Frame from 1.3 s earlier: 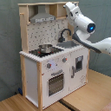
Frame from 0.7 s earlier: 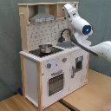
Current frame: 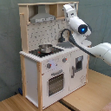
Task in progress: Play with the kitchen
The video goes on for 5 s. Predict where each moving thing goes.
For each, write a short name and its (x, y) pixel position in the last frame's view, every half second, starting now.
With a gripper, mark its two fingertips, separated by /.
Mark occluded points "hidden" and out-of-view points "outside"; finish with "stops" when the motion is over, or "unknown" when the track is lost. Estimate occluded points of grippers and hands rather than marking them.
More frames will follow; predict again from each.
toy microwave door: (72, 10) (72, 10) (72, 10) (72, 10) (72, 10) (73, 10) (75, 10) (77, 10) (79, 10) (80, 10) (81, 10)
gripper: (64, 9)/(65, 18) (65, 11)/(65, 15) (65, 13)/(65, 13) (63, 13)/(63, 13) (62, 13)/(62, 13) (67, 11)/(67, 11) (73, 11)/(73, 11) (77, 13)/(77, 13) (80, 15)/(80, 15) (83, 16)/(83, 16) (86, 15)/(86, 15)

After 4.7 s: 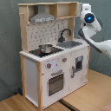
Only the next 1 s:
gripper: (84, 16)/(84, 16) (86, 15)/(86, 15) (83, 16)/(83, 16)

